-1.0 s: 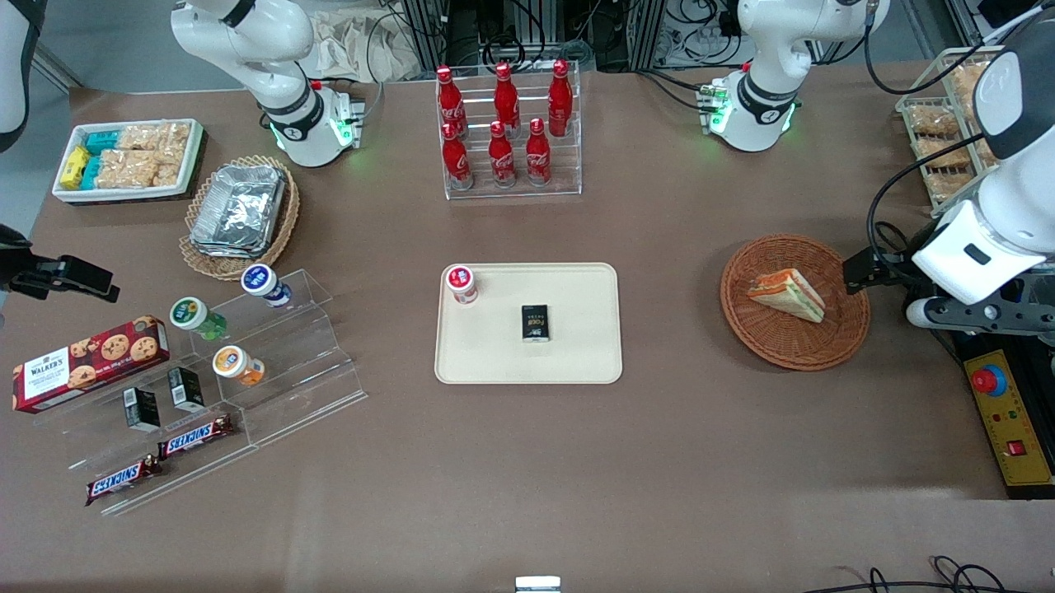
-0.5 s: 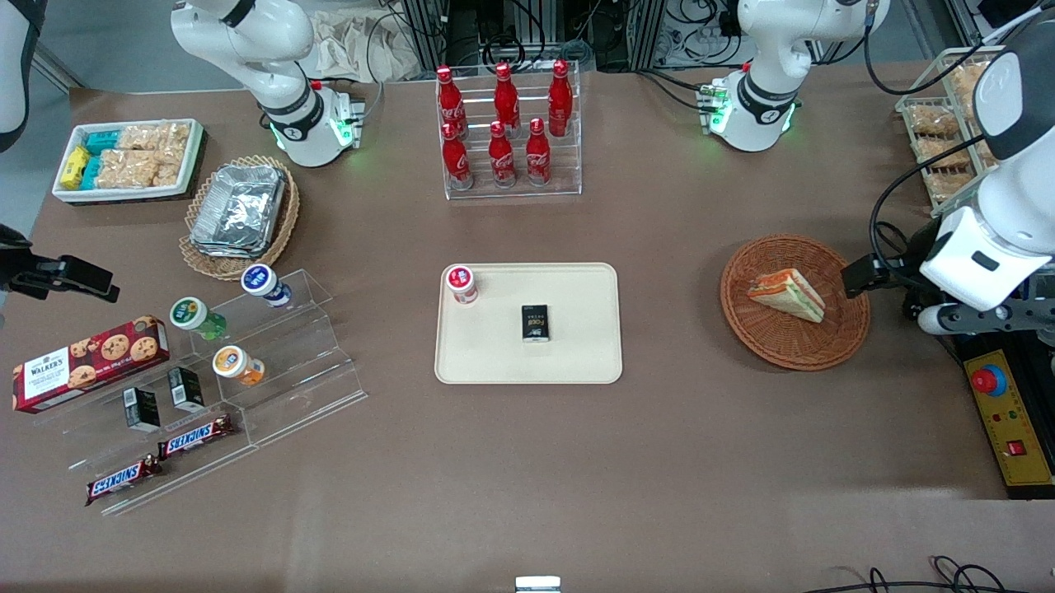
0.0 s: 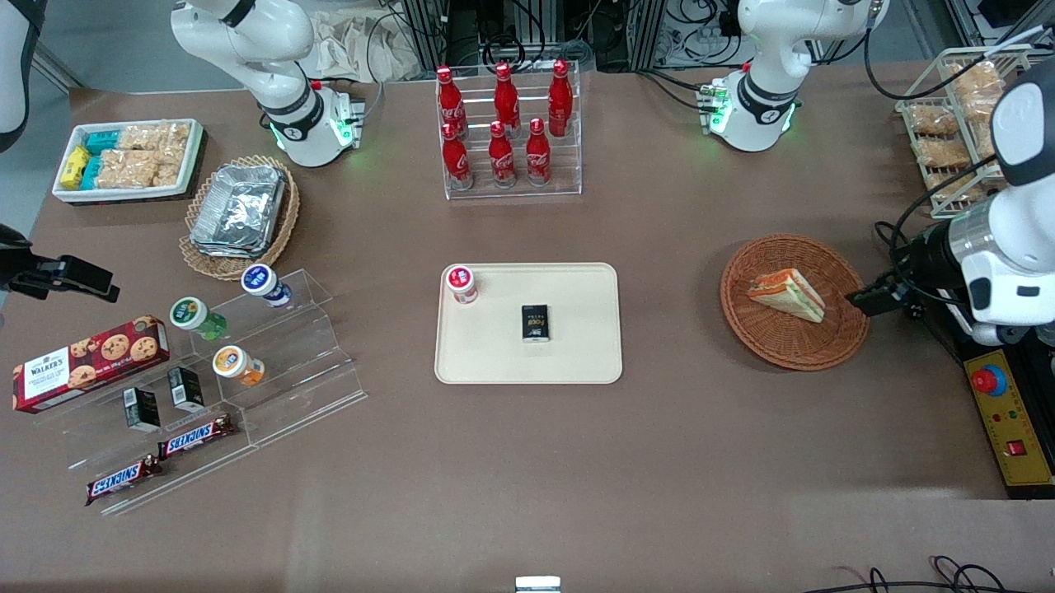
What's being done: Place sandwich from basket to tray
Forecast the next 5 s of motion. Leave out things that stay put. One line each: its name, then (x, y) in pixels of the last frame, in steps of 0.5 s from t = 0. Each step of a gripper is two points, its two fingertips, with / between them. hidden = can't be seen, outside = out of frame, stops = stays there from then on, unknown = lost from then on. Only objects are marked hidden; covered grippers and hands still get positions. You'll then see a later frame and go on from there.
wrapped triangular sandwich: (788, 295) (788, 295) (788, 295) (788, 295) (788, 295) (788, 295) (792, 292) (812, 291) (789, 284) (723, 289) (634, 307)
gripper: (855, 302)/(892, 261) (845, 309)/(863, 263) (816, 294)/(830, 251) (803, 299)/(813, 259) (789, 295)/(799, 257) (783, 298)/(793, 263) (783, 296)/(788, 281) (803, 292)/(806, 282) (770, 276)/(779, 267) (703, 260)/(718, 258) (623, 274)/(637, 276)

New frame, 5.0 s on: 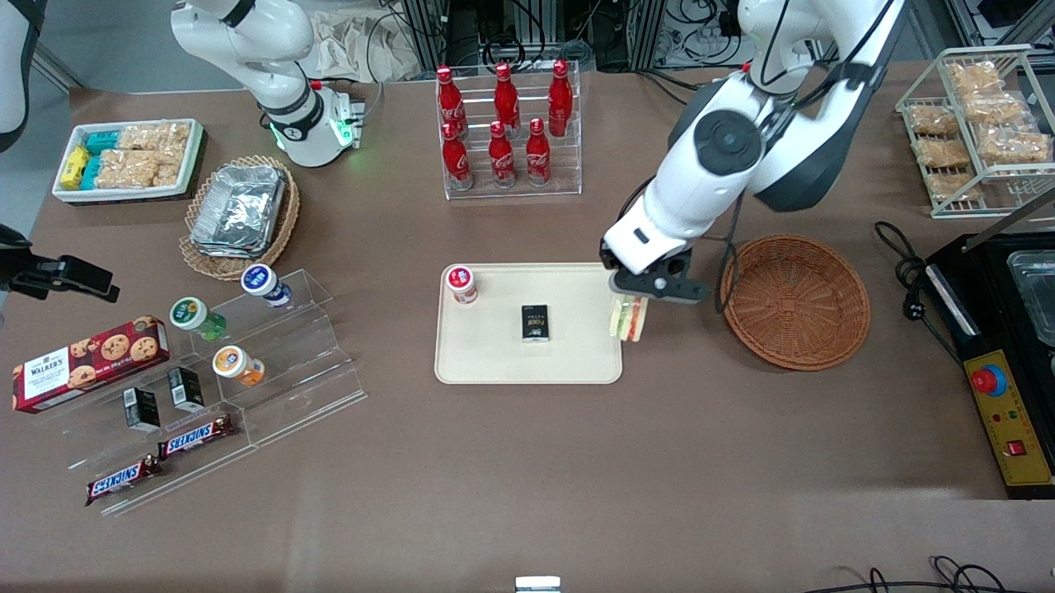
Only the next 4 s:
wrapped triangular sandwich: (628, 308) (614, 327) (601, 327) stops
gripper: (620, 276)/(634, 278) (604, 307)/(616, 308) (591, 307)/(603, 307) (590, 309)/(601, 309) (582, 316)/(621, 317) (633, 315)/(685, 315) (774, 305)/(837, 304) (847, 270)/(917, 274) (858, 236)/(934, 238)

